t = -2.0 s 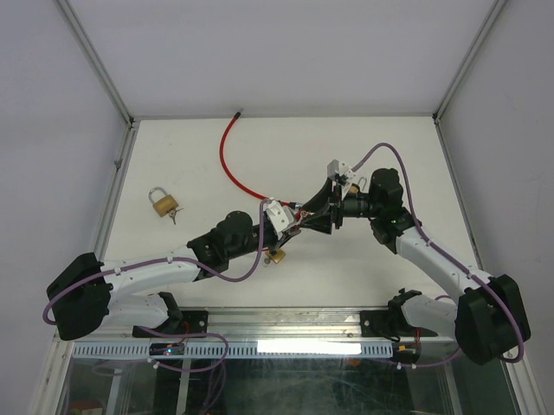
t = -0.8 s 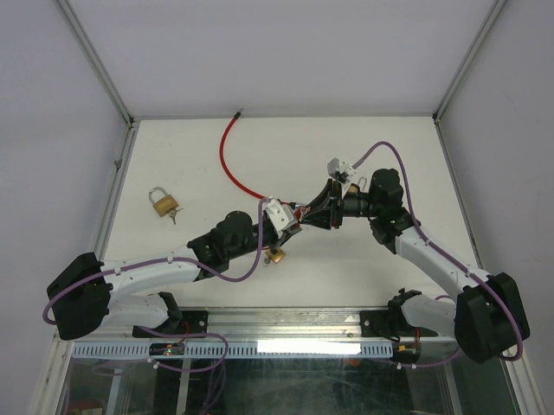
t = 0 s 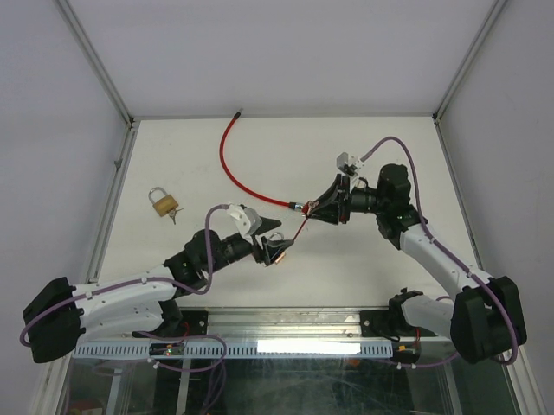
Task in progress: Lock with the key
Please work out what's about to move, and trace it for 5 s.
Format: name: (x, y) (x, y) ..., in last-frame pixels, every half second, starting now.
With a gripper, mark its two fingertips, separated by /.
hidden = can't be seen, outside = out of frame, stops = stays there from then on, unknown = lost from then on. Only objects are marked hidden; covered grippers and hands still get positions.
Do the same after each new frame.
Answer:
small red cable padlock: (304, 220) (310, 206) (312, 197) (313, 196) (313, 197) (313, 199) (314, 199) (316, 205) (317, 210) stops
robot's left gripper: (281, 223)/(293, 240) (256, 227)/(267, 233) (263, 229)/(268, 222) (277, 225)/(282, 217) (275, 217)/(277, 210) (275, 204)/(275, 203) (283, 197)/(284, 197) (294, 212)/(295, 213) (304, 215)/(305, 216) (308, 219)/(309, 220) (310, 217)/(311, 219)
robot's right gripper: (305, 212)/(306, 208) (319, 191)/(320, 187) (320, 183)/(321, 178) (321, 183)/(322, 179) (321, 184)/(322, 179) (321, 186)/(322, 182) (321, 186)/(323, 182) (318, 186)/(320, 182) (316, 196)/(316, 193) (315, 198)/(314, 196) (312, 201)/(312, 198)

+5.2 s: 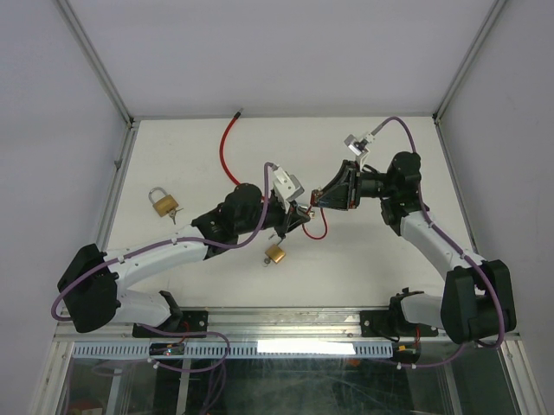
small red cable padlock: (317, 213) (316, 212) (316, 212) (316, 211) (313, 209) (313, 206) (313, 204) (316, 199) (314, 194) stops
robot's left gripper: (310, 217)/(310, 218) (311, 219)/(311, 220) (311, 216)/(312, 217) (313, 213)/(314, 214) (306, 211)/(307, 212) (308, 209)/(309, 210) (306, 205)/(307, 206) (314, 202)/(315, 203) (311, 200)/(312, 201) (307, 204)/(308, 205) (304, 193)/(305, 195)
robot's right gripper: (312, 201)/(311, 198) (311, 202)/(311, 198) (310, 199)/(310, 196) (308, 197)/(308, 193) (306, 197)/(307, 194) (306, 195)/(306, 192) (307, 191)/(307, 188) (308, 191)/(309, 187) (309, 188)/(309, 184) (309, 194)/(310, 190) (312, 209)/(315, 194)

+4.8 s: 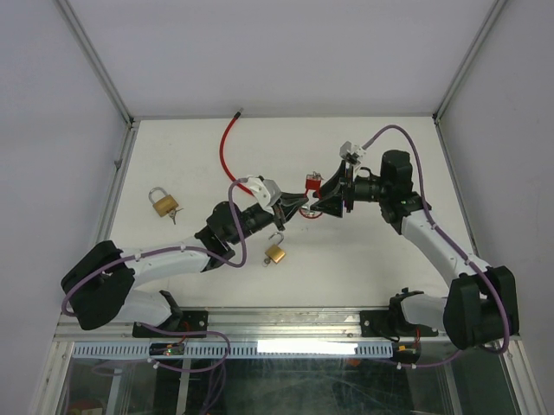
small red cable padlock: (312, 190) (308, 199) (305, 208) (302, 217) (304, 217) (304, 217) (303, 220) (303, 231) (304, 236) stops
robot's left gripper: (307, 196)/(308, 197) (299, 198)/(300, 200) (289, 213)/(290, 214) (291, 221)/(291, 223) (293, 219)/(294, 220) (293, 219)/(294, 221) (293, 223)/(294, 225) (295, 238)/(296, 239) stops
robot's right gripper: (310, 206)/(312, 194) (320, 208)/(324, 189) (321, 209)/(323, 195) (320, 199)/(322, 194) (313, 204)/(316, 200) (312, 205)/(313, 203) (313, 206)/(313, 206) (317, 225)/(317, 225) (324, 225)/(323, 217) (319, 226)/(319, 214) (317, 228)/(317, 220)

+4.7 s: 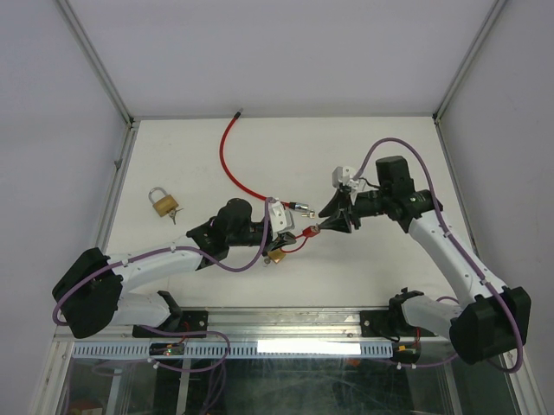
robot's right gripper: (318, 226)/(318, 216) (317, 228)/(317, 227) (320, 238)/(320, 238) (323, 237)/(323, 237) (332, 244)/(327, 224) (326, 241)/(323, 225) (322, 237)/(320, 227) (321, 236)/(319, 229) stops

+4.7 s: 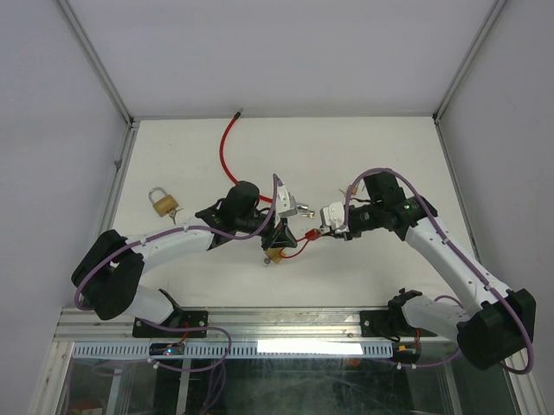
robot's right gripper: (321, 235)/(320, 228) (321, 233)/(320, 233) (323, 233)/(323, 233) (326, 230)/(326, 230) (329, 231)/(328, 221) (320, 242)/(316, 229) (317, 241)/(315, 235) (317, 239)/(317, 239) (322, 230)/(322, 230) (320, 242)/(320, 242) (324, 234)/(324, 234)

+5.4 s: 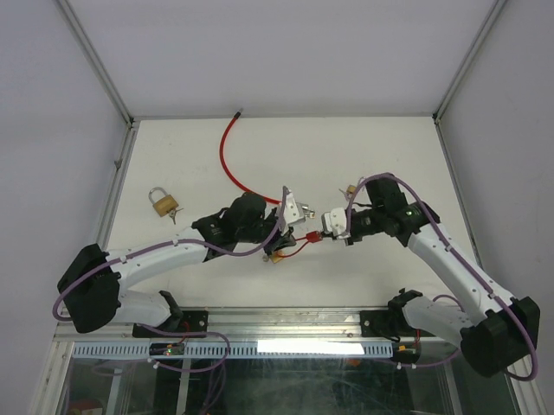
small red cable padlock: (307, 240) (307, 241) (307, 243) (306, 244) (306, 245) (305, 246) (305, 247) (304, 248) stops
robot's left gripper: (294, 241)/(295, 243) (298, 246)/(298, 247) (294, 236)/(294, 237) (295, 236)/(295, 237) (293, 241)/(294, 244) (296, 240)/(300, 255) (302, 235)/(308, 253) (312, 237)/(317, 251) (317, 246)/(317, 248) (310, 251)/(310, 252) (310, 252)/(310, 253)

